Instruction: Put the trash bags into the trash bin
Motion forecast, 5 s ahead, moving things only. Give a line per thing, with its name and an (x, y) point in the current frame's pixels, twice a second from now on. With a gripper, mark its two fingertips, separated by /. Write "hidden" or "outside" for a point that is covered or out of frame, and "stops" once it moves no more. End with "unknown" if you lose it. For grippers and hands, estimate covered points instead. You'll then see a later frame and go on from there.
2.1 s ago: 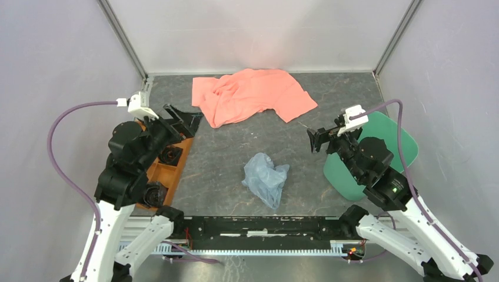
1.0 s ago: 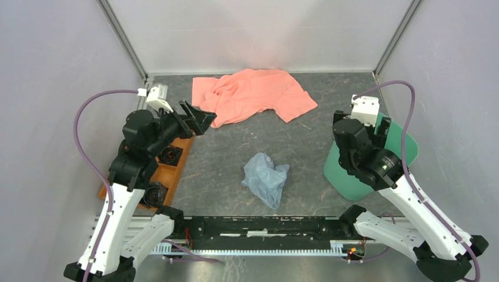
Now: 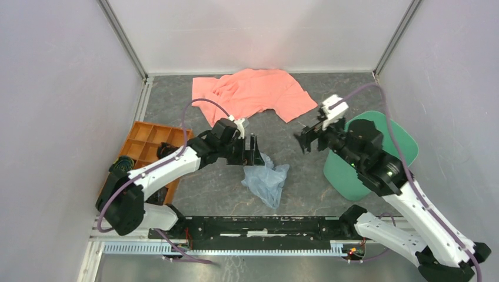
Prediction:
translucent blue plastic trash bag: (265, 179) (253, 171) (255, 171) (256, 184) (255, 189) (259, 173) (264, 159) (266, 155) (263, 148) (256, 144) (234, 128)
robot's left gripper: (247, 163)/(263, 163) (251, 159)/(251, 159) (248, 167)/(248, 167) (254, 166)/(254, 166) (260, 173)/(260, 173) (245, 148)/(255, 157) (218, 163)/(234, 159) (243, 157)/(256, 158) (232, 159)/(249, 158) (237, 151)/(239, 151) (228, 133)/(228, 133)
robot's right gripper: (294, 133)/(316, 117) (271, 160)/(285, 142) (269, 158)/(281, 136) (269, 164)/(281, 143) (265, 184)/(266, 162) (268, 162)/(268, 162) (274, 156)/(274, 156) (270, 150)/(270, 150) (263, 139)/(263, 139) (262, 144)/(262, 144) (264, 131)/(280, 119)

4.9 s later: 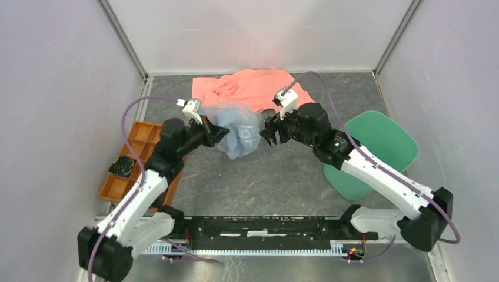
translucent blue plastic trash bag: (235, 129) (230, 126) (242, 142) (242, 142) (238, 149) (238, 156) (245, 150) (242, 149) (242, 148) (242, 147) (238, 145)
robot's left gripper: (229, 130)/(229, 130) (222, 122)/(222, 122) (233, 131)/(233, 131) (233, 132)/(233, 132) (189, 112)/(206, 105) (191, 131)/(210, 125) (192, 136)/(212, 129) (199, 134)/(218, 127) (210, 137)/(227, 131) (224, 152)/(236, 146) (223, 153)/(223, 153)
robot's right gripper: (261, 131)/(275, 120) (270, 143)/(287, 129) (248, 174)/(259, 156) (236, 158)/(243, 151) (226, 158)/(226, 158) (253, 146)/(257, 144) (260, 135)/(277, 121) (247, 180)/(262, 167) (246, 180)/(260, 169) (247, 177)/(251, 172) (263, 167)/(263, 167)

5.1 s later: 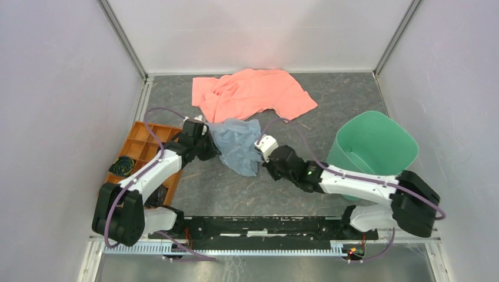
translucent blue plastic trash bag: (237, 145) (239, 146) (234, 136) (224, 122) (222, 127) (226, 142) (247, 156) (245, 152) (244, 146) (237, 132) (233, 130)
robot's left gripper: (220, 153)/(220, 153) (216, 159)/(216, 159) (219, 127)/(219, 127) (218, 106)/(218, 106) (225, 116)/(225, 116) (217, 123)/(230, 120) (205, 133)/(221, 141) (213, 149)/(222, 154) (209, 148)/(209, 148) (196, 150)/(196, 150) (186, 144)/(186, 144)
robot's right gripper: (268, 165)/(268, 165) (288, 148)/(288, 148) (281, 142)/(290, 133) (249, 149)/(263, 129) (228, 138)/(244, 118) (240, 133)/(240, 133) (253, 144)/(253, 144) (251, 142)/(251, 142) (258, 137)/(258, 137) (255, 116)/(263, 112) (271, 137)/(285, 125)

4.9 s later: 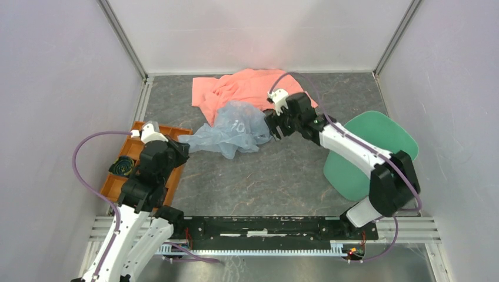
translucent blue plastic trash bag: (233, 130) (230, 130) (231, 130) (232, 137) (237, 147) (238, 149) (236, 146) (234, 143) (239, 150) (240, 148) (235, 140)
robot's right gripper: (270, 133)/(285, 121) (265, 153)/(273, 139) (259, 141)/(259, 140) (262, 164)/(262, 164) (267, 179)/(274, 169) (273, 184)/(281, 167) (272, 170)/(272, 170) (256, 162)/(256, 162) (266, 190)/(270, 181) (266, 183)/(274, 168) (264, 160)/(264, 160)

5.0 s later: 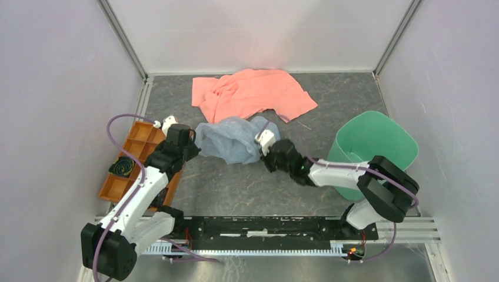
translucent blue plastic trash bag: (235, 139) (231, 75) (238, 136) (239, 55) (230, 87) (232, 109) (236, 121) (245, 136) (246, 147) (247, 148) (254, 133)
robot's left gripper: (195, 147)/(195, 147) (179, 64)/(179, 64) (195, 141)/(195, 141) (179, 93)/(179, 93) (177, 68)/(177, 68) (200, 143)/(200, 143) (200, 123)/(200, 123) (253, 141)/(253, 141) (251, 134)/(251, 134) (255, 134)/(257, 135) (206, 119)/(223, 121)
robot's right gripper: (263, 158)/(263, 158) (265, 82)/(265, 82) (270, 157)/(270, 157) (277, 99)/(277, 99) (278, 84)/(278, 84) (272, 163)/(272, 163) (263, 139)/(263, 139) (246, 144)/(247, 142) (248, 159)/(255, 140) (244, 147)/(244, 147) (256, 118)/(256, 118)

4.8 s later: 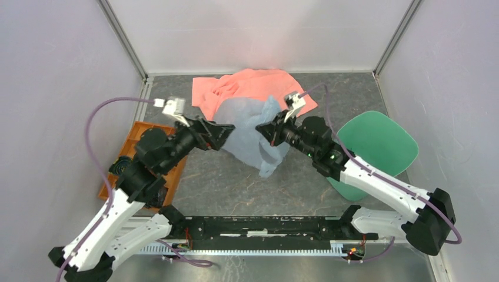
translucent blue plastic trash bag: (251, 132) (259, 134) (260, 134) (263, 129) (227, 117) (202, 113) (197, 114) (193, 114) (173, 108) (197, 88) (264, 77)
green plastic trash bin: (371, 154) (371, 154) (371, 154) (371, 154) (371, 154) (371, 154) (371, 154) (360, 153) (294, 142) (272, 145) (266, 148)
robot's left gripper: (216, 122)/(233, 125) (230, 125)/(245, 135) (248, 129)/(260, 143) (256, 127)/(256, 127) (217, 117)/(217, 117) (198, 118)/(198, 118) (195, 120)/(195, 120) (194, 121)/(194, 121) (171, 118)/(171, 118) (160, 93)/(160, 93) (241, 76)/(241, 76)
robot's right gripper: (257, 125)/(257, 125) (248, 121)/(248, 121) (243, 119)/(243, 119) (251, 121)/(253, 121) (265, 137)/(282, 123) (317, 122)/(346, 112) (323, 139)/(347, 132) (325, 146)/(328, 145) (270, 153)/(270, 153) (241, 177)/(245, 161) (283, 141)/(304, 122)

